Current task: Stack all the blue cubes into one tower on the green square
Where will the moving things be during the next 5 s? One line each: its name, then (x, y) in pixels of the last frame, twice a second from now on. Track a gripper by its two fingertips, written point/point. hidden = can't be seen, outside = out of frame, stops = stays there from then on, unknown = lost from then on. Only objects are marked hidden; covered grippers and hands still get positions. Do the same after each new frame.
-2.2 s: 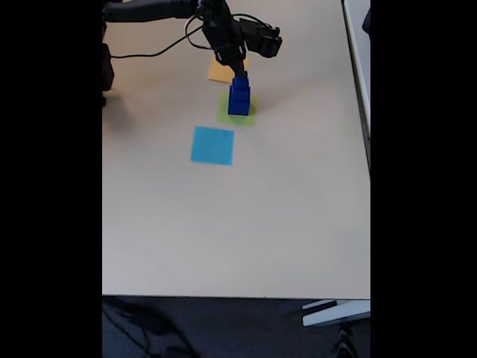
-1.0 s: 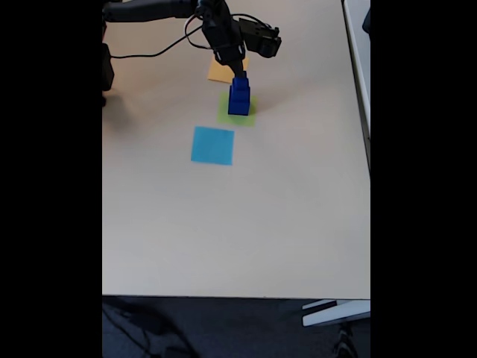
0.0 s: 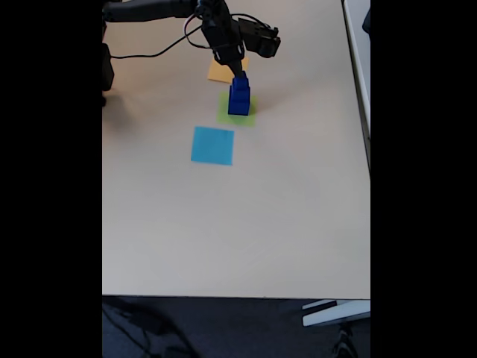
gripper: (242, 72)/(242, 74) (242, 72)/(243, 75) (245, 71)/(245, 75) (271, 30)/(272, 33) (261, 35)/(261, 35) (246, 41)/(246, 41) (239, 43)/(239, 43) (239, 44)/(239, 44) (243, 49)/(243, 49) (252, 54)/(252, 54) (259, 61)/(259, 61)

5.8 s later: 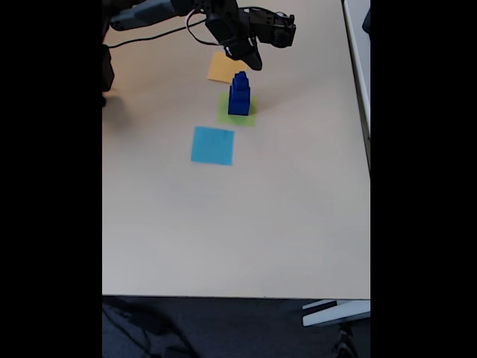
gripper: (263, 67)/(263, 67) (245, 68)/(245, 68) (236, 73)/(236, 73) (240, 73)/(240, 73) (243, 67)/(243, 67) (244, 66)/(244, 66) (247, 59)/(247, 59) (248, 56)/(248, 56) (253, 58)/(253, 58) (259, 61)/(259, 61) (263, 64)/(263, 64)

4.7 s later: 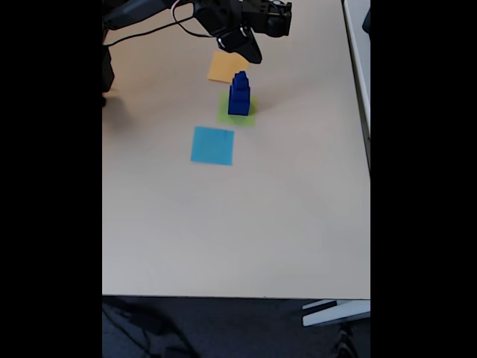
gripper: (262, 61)/(262, 61) (264, 63)/(264, 63) (261, 63)/(261, 63) (250, 57)/(250, 57) (244, 53)/(244, 53) (237, 57)/(237, 57) (233, 61)/(233, 61) (231, 64)/(231, 64) (231, 65)/(231, 65) (230, 69)/(230, 69) (231, 70)/(231, 70)

